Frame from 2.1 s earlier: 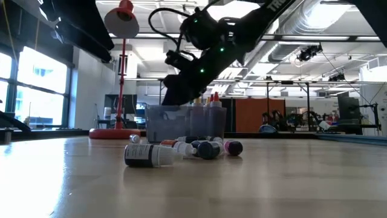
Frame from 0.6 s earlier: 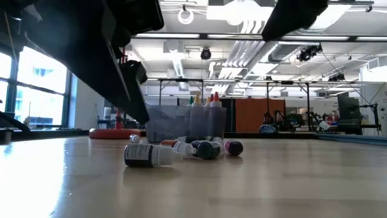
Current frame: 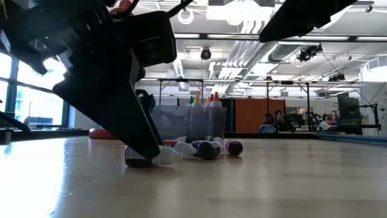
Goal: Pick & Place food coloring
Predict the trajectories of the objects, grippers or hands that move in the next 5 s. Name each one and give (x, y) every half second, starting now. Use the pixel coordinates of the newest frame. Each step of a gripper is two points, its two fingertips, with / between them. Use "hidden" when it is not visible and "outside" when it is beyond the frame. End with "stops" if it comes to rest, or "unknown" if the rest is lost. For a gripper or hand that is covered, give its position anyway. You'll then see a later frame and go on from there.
black food coloring bottle with white cap: (152, 156) (155, 154) (177, 87) (169, 107) (168, 114) stops
dark food coloring bottle with white cap: hidden hidden (135, 139) (135, 139) (135, 139) (135, 139) (135, 139) (135, 139) (135, 139) (122, 139) (100, 139)
robot's left gripper: (160, 161)/(151, 157) (157, 162)/(156, 161) (179, 90)/(180, 92) (173, 112)/(176, 112) (171, 116)/(176, 116) (149, 68)/(151, 69) (122, 75)/(121, 76) (123, 116)/(123, 118) (140, 122)/(137, 125) (137, 138)/(131, 142) (131, 134)/(129, 134)

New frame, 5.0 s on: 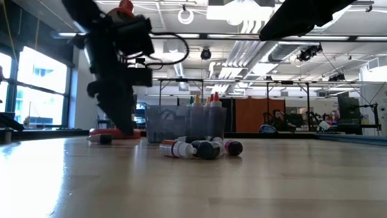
dark food coloring bottle with white cap: (100, 139) (103, 139) (105, 139) (96, 139) (92, 139) (91, 139) (111, 126) (155, 90) (167, 98) (168, 112) hidden
robot's left gripper: (131, 134)/(129, 134) (115, 125)/(116, 126) (107, 129)/(114, 130) (103, 134)/(112, 136) (99, 139)/(109, 141) (89, 140)/(99, 142) (101, 138)/(105, 139) (162, 84)/(166, 84) (166, 101)/(170, 101) (166, 105)/(174, 104) (169, 68)/(174, 69)
robot's right gripper: (261, 35)/(260, 37) (261, 35)/(260, 37) (261, 35)/(260, 37) (261, 34)/(260, 37) (261, 34)/(260, 37) (261, 34)/(260, 37) (261, 34)/(260, 37) (261, 34)/(260, 37) (262, 33)/(260, 36) (265, 32)/(262, 36) (247, 57)/(241, 59)

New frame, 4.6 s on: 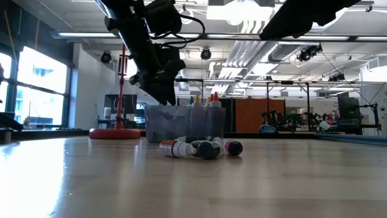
purple food coloring bottle: (233, 148) (233, 148) (233, 148) (233, 148) (233, 148) (233, 148) (234, 148) (236, 148) (219, 134) (180, 79) hidden
robot's left gripper: (166, 104)/(174, 103) (164, 56)/(168, 58) (153, 44)/(157, 46) (152, 45)/(157, 47) (126, 50)/(128, 53) (110, 43)/(114, 46) (103, 33)/(107, 32) (111, 31)/(119, 27) (113, 30)/(121, 27) (118, 27)/(125, 25) (121, 26)/(128, 24)
robot's right gripper: (264, 34)/(260, 37) (240, 64)/(231, 66) (260, 120)/(246, 117) (237, 95)/(224, 94) (241, 99)/(226, 96) (243, 127)/(218, 119) (254, 153)/(228, 147) (248, 154)/(228, 151) (233, 150)/(227, 149) (185, 81)/(185, 79) (184, 101)/(185, 99)

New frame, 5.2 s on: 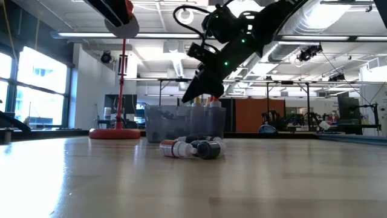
red-orange food coloring bottle: (177, 149) (177, 149) (177, 149) (175, 149) (173, 150) (171, 138) (173, 109) (179, 94) (177, 101) (174, 109) hidden
robot's left gripper: (121, 26)/(128, 24) (121, 48)/(126, 47) (175, 83)/(172, 78) (174, 140)/(170, 146) (178, 147)/(176, 153) (178, 148)/(177, 150) (176, 92)/(176, 95) (177, 105)/(179, 107) (175, 112)/(178, 113) stops
robot's right gripper: (183, 99)/(184, 96) (190, 85)/(188, 81) (228, 87)/(222, 84) (244, 110)/(233, 109) (248, 112)/(234, 112) (248, 114)/(235, 114) (247, 113)/(233, 113) (238, 103)/(225, 101) (220, 109)/(208, 106) (217, 127)/(199, 123) (221, 128)/(202, 124)

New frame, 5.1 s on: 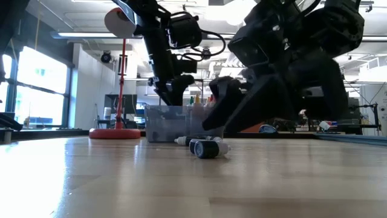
dark green food coloring bottle: (212, 150) (212, 150) (215, 150) (173, 144) (155, 142) (154, 142) (152, 142) (151, 142) (151, 142) (151, 142) (170, 140)
robot's left gripper: (175, 111)/(180, 113) (179, 108)/(186, 110) (174, 97)/(180, 97) (167, 57)/(172, 56) (135, 47)/(142, 48) (114, 50)/(124, 50) (138, 76)/(147, 65) (152, 66)/(161, 60) (158, 76)/(165, 68) (152, 131)/(145, 137) (162, 128)/(159, 135)
robot's right gripper: (225, 131)/(204, 126) (223, 162)/(205, 151) (219, 162)/(214, 159) (167, 100)/(167, 97) (170, 97)/(170, 96) (211, 98)/(209, 92) (218, 129)/(213, 123) (219, 135)/(216, 128) stops

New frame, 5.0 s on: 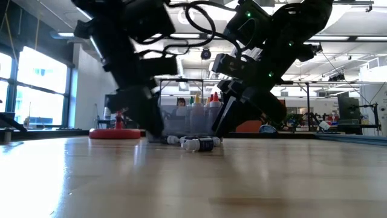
dark blue food coloring bottle: (198, 145) (198, 145) (198, 145) (198, 145) (195, 144) (195, 136) (174, 99) (168, 104) (167, 107) (167, 112) hidden
robot's left gripper: (162, 128)/(159, 135) (185, 119)/(185, 120) (200, 125)/(207, 120) (195, 137)/(204, 137) (193, 143)/(198, 145) (195, 134)/(198, 135) (170, 85)/(172, 87) (169, 114)/(172, 115) (173, 113)/(175, 114) (173, 115)/(176, 116) (173, 114)/(179, 115)
robot's right gripper: (217, 135)/(213, 129) (217, 135)/(212, 129) (218, 136)/(213, 130) (218, 135)/(213, 130) (218, 135)/(213, 130) (221, 137)/(215, 132) (225, 141)/(221, 136) (227, 142)/(222, 137) (228, 142)/(223, 137) (228, 143)/(223, 138) (222, 137)/(219, 130)

